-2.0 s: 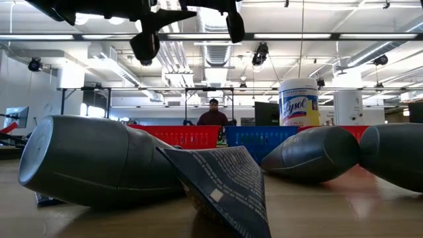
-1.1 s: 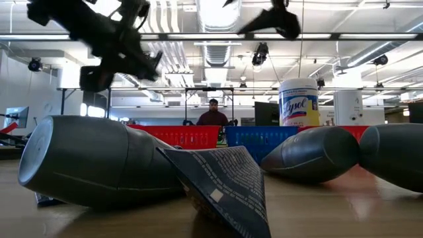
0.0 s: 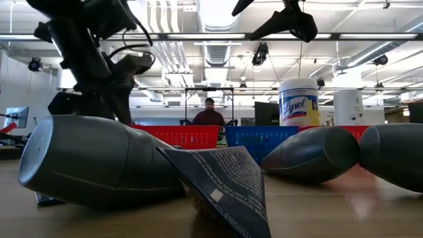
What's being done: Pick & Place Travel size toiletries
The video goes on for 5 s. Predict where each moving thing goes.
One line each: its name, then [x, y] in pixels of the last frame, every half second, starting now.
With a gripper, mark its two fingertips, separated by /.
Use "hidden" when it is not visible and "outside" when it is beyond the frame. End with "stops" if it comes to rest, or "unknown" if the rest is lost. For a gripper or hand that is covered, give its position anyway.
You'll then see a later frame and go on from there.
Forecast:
robot's left gripper: [125, 133]/[133, 128] [153, 77]/[159, 69] [154, 75]/[160, 68] [154, 75]/[160, 68] [154, 76]/[160, 68] [154, 76]/[160, 69] [154, 76]/[160, 69] [150, 67]/[155, 57] [128, 57]/[134, 35] stops
robot's right gripper: [234, 17]/[249, 40] [234, 14]/[251, 40] [233, 13]/[253, 42] [231, 11]/[254, 44] [232, 12]/[253, 43] [231, 10]/[254, 44] [232, 12]/[253, 43] [231, 11]/[254, 44] [231, 12]/[253, 43] [237, 0]/[255, 35] outside/[259, 23]

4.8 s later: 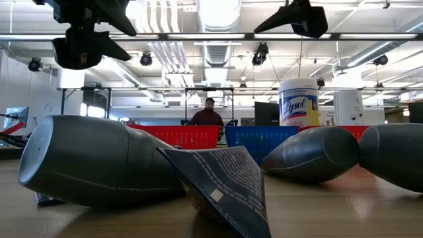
gray plastic bottle: [406, 157] [406, 157] [406, 157] [406, 157] [406, 157] [406, 157] [406, 157] [407, 157] [408, 156] [376, 93] [347, 97]
robot's left gripper: [129, 56]/[135, 34] [129, 56]/[135, 34] [128, 58]/[133, 37] [116, 78]/[123, 59] [121, 76]/[126, 56] [132, 68]/[134, 50] [131, 71]/[133, 54] [129, 75]/[132, 58] stops
robot's right gripper: outside/[255, 32] outside outside/[408, 58] outside/[401, 75] outside/[395, 84] outside/[377, 104] outside/[383, 136] outside/[390, 180] outside/[412, 191] [353, 80]/[372, 86] [316, 105]/[337, 114]

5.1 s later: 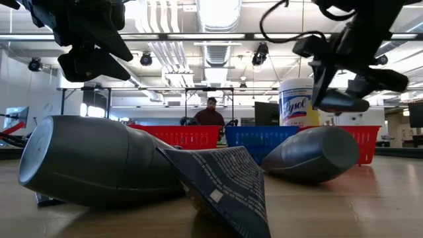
gray plastic bottle: [342, 102] [326, 86] [306, 99] [314, 117] [308, 120] [308, 126] stops
gray plastic bottle: [311, 155] [311, 155] [311, 155] [311, 155] [311, 155] [311, 155] [311, 155] [311, 155] [311, 155] [311, 155] [308, 141]
robot's left gripper: [129, 75]/[132, 58] [129, 76]/[132, 58] [129, 76]/[131, 59] [127, 80]/[130, 63] [127, 79]/[130, 63] [127, 79]/[130, 63] [127, 79]/[130, 63] [127, 79]/[130, 63] [127, 80]/[129, 63] [123, 80]/[124, 63] [122, 81]/[121, 65]
robot's right gripper: [314, 107]/[335, 115] [317, 98]/[311, 95] [282, 103]/[294, 105] [290, 122]/[309, 128] [288, 128]/[311, 135] [281, 122]/[309, 132] [283, 124]/[309, 132] [297, 106]/[324, 113] [275, 84]/[309, 100] [273, 130]/[320, 143] [285, 168]/[323, 171]

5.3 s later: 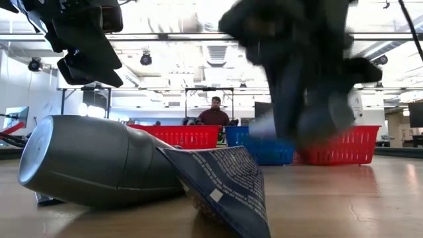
gray plastic bottle: [304, 121] [331, 78] hidden hidden hidden hidden hidden hidden hidden hidden hidden
robot's left gripper: [122, 82]/[121, 66] [121, 82]/[121, 66] [121, 82]/[122, 66] [121, 82]/[122, 66] [117, 84]/[120, 66] [98, 96]/[95, 79] [71, 120]/[63, 105] [72, 118]/[64, 102] stops
robot's right gripper: [284, 138]/[310, 143] [312, 82]/[334, 87] [326, 108]/[356, 112] [290, 66]/[324, 84] [259, 69]/[294, 97] [223, 94]/[295, 131] [221, 146]/[293, 162] [209, 159]/[277, 173] [189, 140]/[255, 159] [165, 127]/[269, 161] [205, 179]/[318, 208]

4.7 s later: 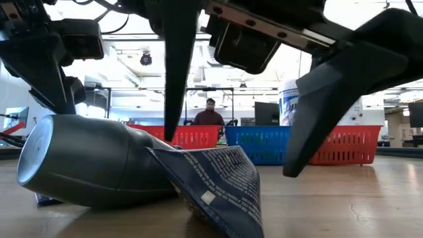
dark blue toiletry tube: [216, 186] [227, 186] [286, 188] [220, 94] [155, 0] hidden hidden hidden hidden [144, 5] [92, 67]
robot's left gripper: [74, 117]/[64, 103] [74, 117]/[64, 103] [76, 115]/[66, 100] [102, 35]/[75, 9] outside outside outside outside outside outside [149, 5]/[142, 4]
robot's right gripper: [178, 138]/[287, 171] [207, 180]/[313, 208] [266, 205]/[323, 218] [229, 59]/[240, 65] outside outside outside outside outside outside outside/[180, 12]

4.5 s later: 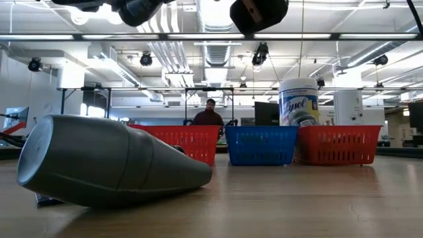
dark blue toiletry tube: [144, 5] [92, 67] [41, 128] [10, 165] [11, 165] [14, 165] [18, 164] [135, 71] [182, 102] hidden hidden
robot's left gripper: outside [149, 5]/[142, 4] [71, 124]/[44, 121] [62, 124]/[19, 100] [6, 153]/outside [21, 184]/outside [35, 189]/[19, 196] [151, 86]/[154, 84] [191, 110]/[196, 107] [192, 124]/[203, 115] [140, 103]/[148, 89]
robot's right gripper: outside outside/[180, 12] [184, 13]/[208, 36] [243, 49]/[275, 71] [316, 69]/[332, 77] [294, 69]/[317, 75] [270, 58]/[292, 65] [272, 10]/[290, 21] [287, 15]/[306, 22] [294, 26]/[317, 32] [298, 31]/[322, 37]

